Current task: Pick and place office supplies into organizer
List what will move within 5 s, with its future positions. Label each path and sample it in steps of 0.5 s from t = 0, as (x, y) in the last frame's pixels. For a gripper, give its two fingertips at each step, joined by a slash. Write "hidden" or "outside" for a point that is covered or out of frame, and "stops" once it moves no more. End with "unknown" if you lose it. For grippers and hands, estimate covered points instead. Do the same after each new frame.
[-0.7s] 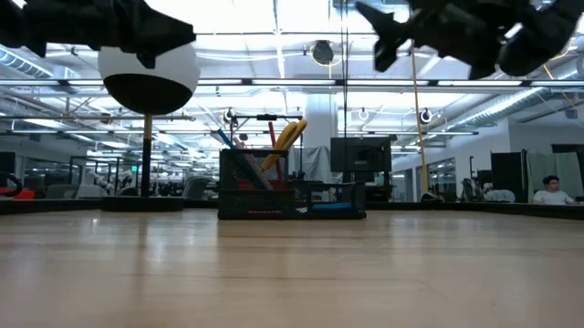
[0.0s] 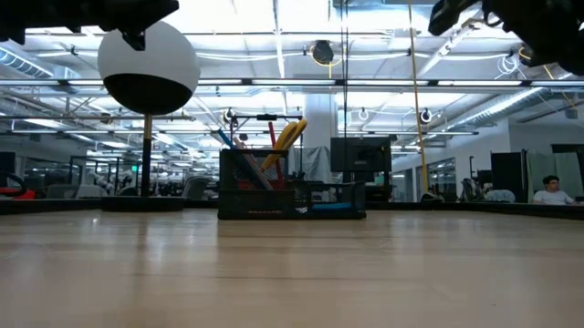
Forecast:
robot's left gripper: (177, 4)/outside (165, 12)/(158, 4) (160, 5)/outside (158, 24)/(150, 18) (150, 30)/(144, 23) (140, 36)/(133, 29) (140, 35)/(132, 28) (147, 66)/(140, 61) (146, 72)/(139, 68) (145, 81)/(139, 78) (145, 83)/(138, 80)
robot's right gripper: outside outside outside outside outside outside outside outside (443, 71)/(434, 85) (463, 126)/(449, 133) (468, 141)/(453, 146)

